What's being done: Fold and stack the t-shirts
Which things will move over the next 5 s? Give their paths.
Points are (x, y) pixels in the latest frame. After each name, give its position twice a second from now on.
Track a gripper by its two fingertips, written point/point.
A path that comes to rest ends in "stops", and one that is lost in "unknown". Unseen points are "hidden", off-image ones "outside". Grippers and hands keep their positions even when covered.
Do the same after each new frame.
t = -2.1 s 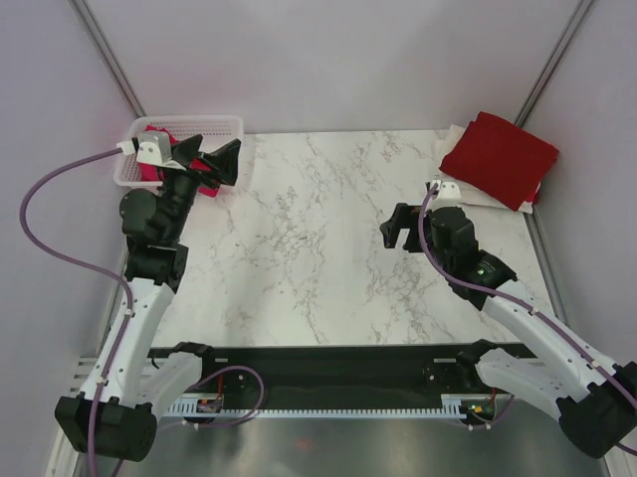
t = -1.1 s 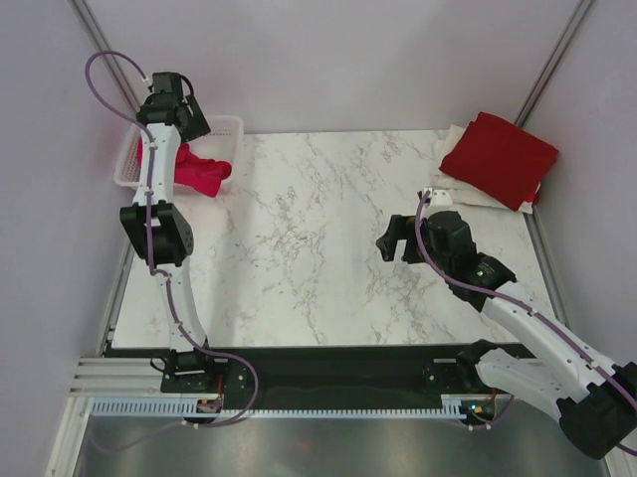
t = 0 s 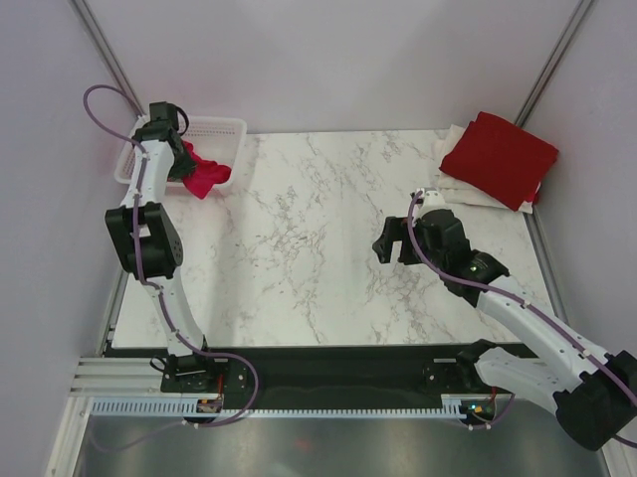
crimson t-shirt: (185, 167) (210, 160) (277, 146) (311, 243) (311, 243) (311, 243) (319, 247) (344, 259) stops
robot's left gripper: (183, 180)/(188, 177) (186, 126)/(186, 126) (186, 43)/(220, 33) (260, 207)/(293, 203) (255, 235)/(286, 232) (249, 241)/(280, 236) (250, 230)/(280, 226) (306, 165)/(334, 164) (375, 175)/(399, 183) (367, 188)/(391, 191) (379, 193)/(379, 193)
robot's right gripper: (375, 245)/(405, 243) (374, 246)/(405, 244) (392, 231)/(426, 232) (395, 232)/(429, 233) (359, 263)/(385, 264) (349, 255)/(367, 257) (382, 259)/(382, 259) (438, 292)/(438, 292) (445, 302)/(445, 302) (439, 301)/(439, 301) (436, 300)/(436, 300)

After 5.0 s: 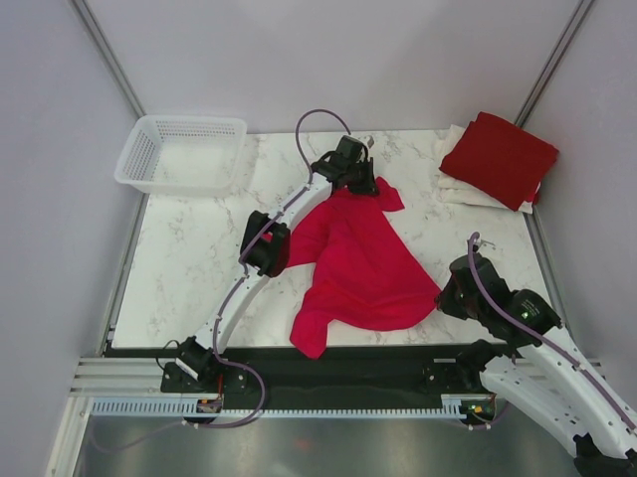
crimson t-shirt: (346, 262) (354, 226) (358, 205) (358, 210) (354, 256) (331, 222) (304, 219) (304, 219) (322, 226) (326, 227) (329, 228)
robot's left gripper: (379, 194)/(379, 194) (338, 110)/(338, 110) (213, 96)/(213, 96) (178, 141)/(178, 141) (163, 112)/(163, 112) (275, 142)/(300, 144) (263, 118)/(294, 121) (251, 191)/(282, 192) (223, 208)/(256, 206) (241, 253)/(270, 244) (246, 282)/(274, 272)
robot's right gripper: (436, 300)/(436, 300) (437, 241)/(437, 241) (508, 153)/(508, 153) (590, 182)/(590, 182) (575, 132)/(575, 132) (449, 167)/(483, 173) (393, 189)/(425, 196) (337, 263)/(364, 268) (404, 244)/(428, 261) (405, 223)/(434, 236) (365, 184)/(391, 194)

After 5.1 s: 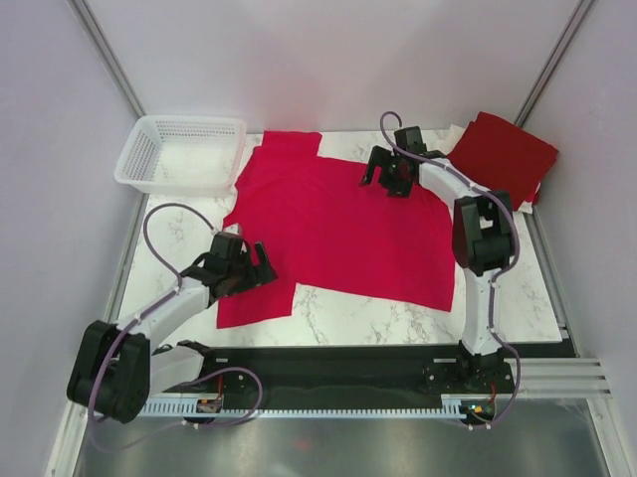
crimson t-shirt: (329, 229) (320, 223) (319, 219) (322, 218) (325, 218) (325, 218) (325, 218) (325, 218) (326, 218) (328, 220) (332, 220)
robot's left gripper: (247, 285)/(275, 275) (247, 303)/(273, 288) (248, 313)/(274, 297) (238, 310)/(265, 293) (244, 311)/(275, 299) (251, 310)/(262, 306) (255, 304)/(255, 304) (255, 305)/(255, 305) (256, 304)/(256, 304) (258, 296)/(258, 296) (253, 304)/(253, 304)
robot's right gripper: (362, 185)/(387, 194) (327, 179)/(351, 185) (323, 176)/(347, 181) (348, 176)/(374, 181) (349, 233)/(377, 236) (368, 249)/(399, 252) (422, 254)/(452, 269) (435, 280)/(456, 295) (442, 274)/(447, 278) (444, 280)/(444, 280) (455, 268)/(455, 268)

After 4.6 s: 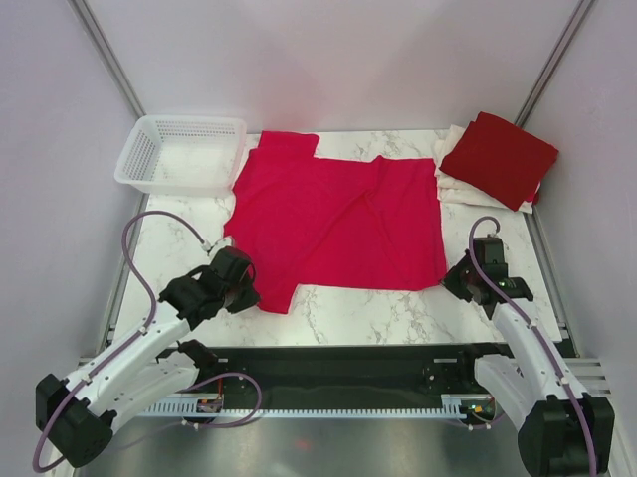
crimson t-shirt: (328, 221) (333, 220) (337, 219) (339, 218) (338, 216) (337, 214) (336, 213) (336, 213) (332, 214) (332, 230) (334, 243)
robot's left gripper: (258, 297)/(258, 297) (252, 303)/(252, 303) (261, 262)/(261, 262) (263, 216)/(263, 216) (251, 202)/(280, 206) (213, 233)/(243, 221) (222, 266)/(246, 248) (226, 248)/(235, 240) (228, 246)/(228, 246) (232, 262)/(232, 262) (220, 271)/(243, 250)
robot's right gripper: (440, 281)/(440, 281) (460, 269)/(460, 269) (456, 270)/(456, 270) (456, 250)/(456, 250) (444, 234)/(468, 254) (446, 216)/(472, 236) (415, 241)/(440, 257) (411, 252)/(436, 267) (413, 242)/(438, 258) (422, 269)/(444, 291) (432, 269)/(456, 292)

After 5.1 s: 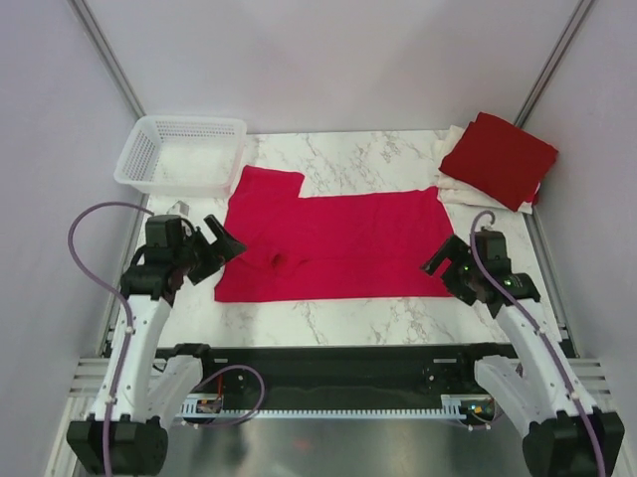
robot's left gripper: (220, 266)/(245, 248) (264, 274)/(281, 268) (268, 242)/(285, 236) (234, 197)/(254, 189) (218, 240)/(243, 236) (216, 249)/(242, 245) (217, 249)/(242, 246) (246, 249)/(264, 248) (253, 250)/(274, 249) (257, 242)/(277, 241) (207, 228)/(226, 219)
robot's right gripper: (420, 268)/(445, 287) (358, 244)/(385, 253) (359, 255)/(386, 263) (356, 258)/(382, 263) (273, 281)/(294, 276) (263, 273)/(284, 267) (288, 217)/(310, 213) (312, 221)/(338, 218) (343, 263)/(370, 260) (346, 264)/(372, 261) (349, 268)/(375, 265)

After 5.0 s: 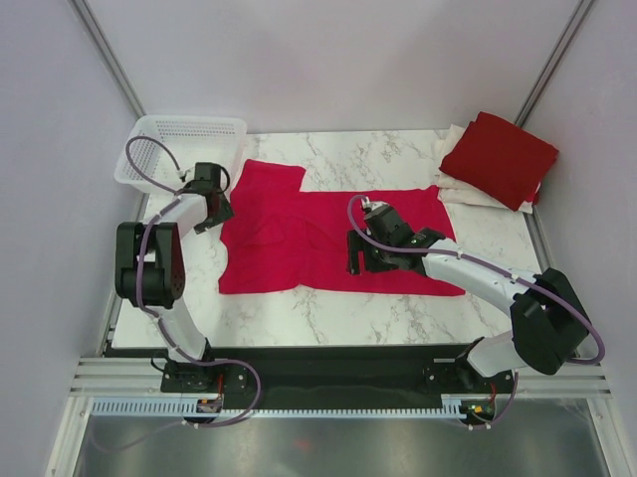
robot's left gripper: (207, 228)/(226, 219) (255, 222)/(271, 220) (274, 232)/(289, 232) (275, 233)/(290, 233) (268, 232)/(282, 231) (265, 230)/(274, 229) (264, 227)/(273, 226) (267, 233)/(270, 233) (261, 234)/(275, 233) (260, 237)/(270, 236) (256, 217)/(264, 217)
robot's right gripper: (349, 268)/(375, 265) (349, 268)/(376, 265) (353, 274)/(380, 271) (354, 276)/(381, 272) (355, 278)/(382, 274) (356, 280)/(382, 276) (357, 283)/(384, 279) (358, 285)/(384, 281) stops

